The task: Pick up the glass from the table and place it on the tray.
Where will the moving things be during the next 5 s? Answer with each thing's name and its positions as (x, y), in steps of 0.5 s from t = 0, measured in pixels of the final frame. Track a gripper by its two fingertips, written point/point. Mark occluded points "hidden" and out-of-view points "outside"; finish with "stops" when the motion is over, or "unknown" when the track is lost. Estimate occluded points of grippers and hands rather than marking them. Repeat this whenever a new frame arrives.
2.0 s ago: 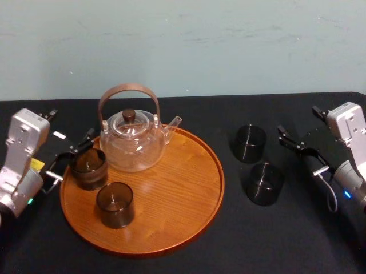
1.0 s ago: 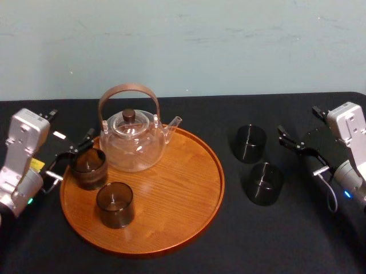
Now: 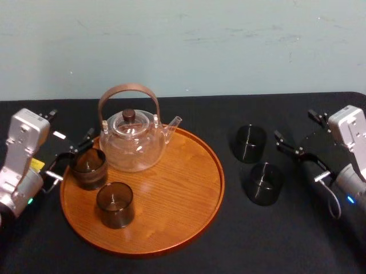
robot's right gripper: (277, 132)/(309, 113) (265, 159)/(296, 137) (254, 185)/(283, 162) (264, 187)/(293, 168) (265, 196)/(294, 178) (262, 198)/(290, 181) (253, 190)/(279, 174) (244, 187)/(269, 170) (244, 187)/(269, 170) (244, 187)/(269, 170) (244, 181)/(270, 164)

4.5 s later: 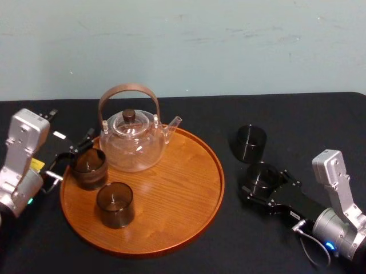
smoky glass cup: (261, 183) (260, 184) (259, 184) (259, 184) (259, 184) (259, 184) (258, 184) (258, 184) (255, 178) (229, 171) (190, 184)
robot's right gripper: (244, 187)/(269, 170) (244, 181)/(270, 164) (244, 179)/(269, 161) (244, 179)/(270, 161) (242, 182)/(267, 165) (241, 184)/(266, 166) (243, 182)/(265, 167) (243, 182)/(265, 167) (239, 176)/(261, 159) (210, 172)/(231, 151) (168, 187)/(188, 162)

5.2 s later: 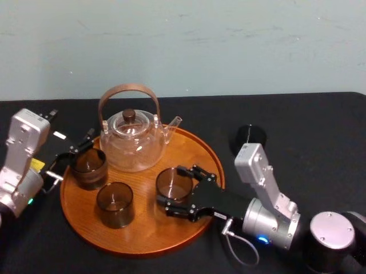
smoky glass cup: (174, 190) (165, 200) (165, 206) stops
robot's right gripper: (157, 195)/(176, 170) (149, 205)/(167, 179) (149, 211)/(167, 185) (148, 212)/(166, 187) (148, 213)/(168, 186) (153, 195)/(174, 165) (183, 177)/(207, 148) (241, 175)/(269, 153) (263, 176)/(292, 158) (265, 161)/(293, 147) (256, 150)/(283, 137)

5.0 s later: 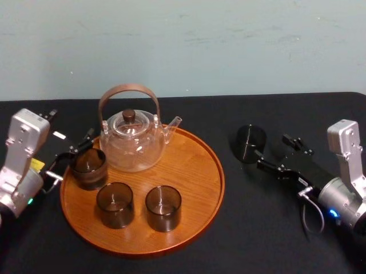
smoky glass cup: (250, 144) (250, 144) (250, 144) (248, 144) (248, 144) (248, 144) (249, 143) (248, 142) (237, 136) (212, 138) (193, 144)
robot's right gripper: (256, 150)/(283, 137) (248, 145)/(274, 132) (239, 144)/(264, 130) (238, 144)/(262, 131) (238, 145)/(262, 131) (238, 145)/(263, 131) (239, 144)/(261, 132) (239, 144)/(261, 132) (226, 139)/(248, 124) (199, 143)/(220, 126) (182, 149)/(202, 131)

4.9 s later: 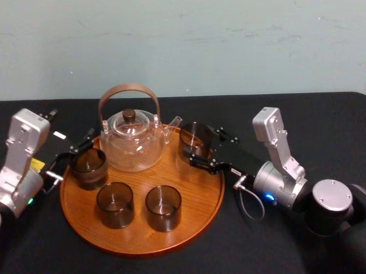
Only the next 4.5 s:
smoky glass cup: (194, 143) (189, 150) (186, 155) (184, 158) stops
robot's right gripper: (184, 148)/(204, 130) (178, 155)/(198, 137) (176, 159)/(195, 141) (175, 161)/(196, 141) (176, 159)/(198, 138) (185, 142)/(208, 120) (236, 130)/(262, 113) (272, 137)/(300, 123) stops

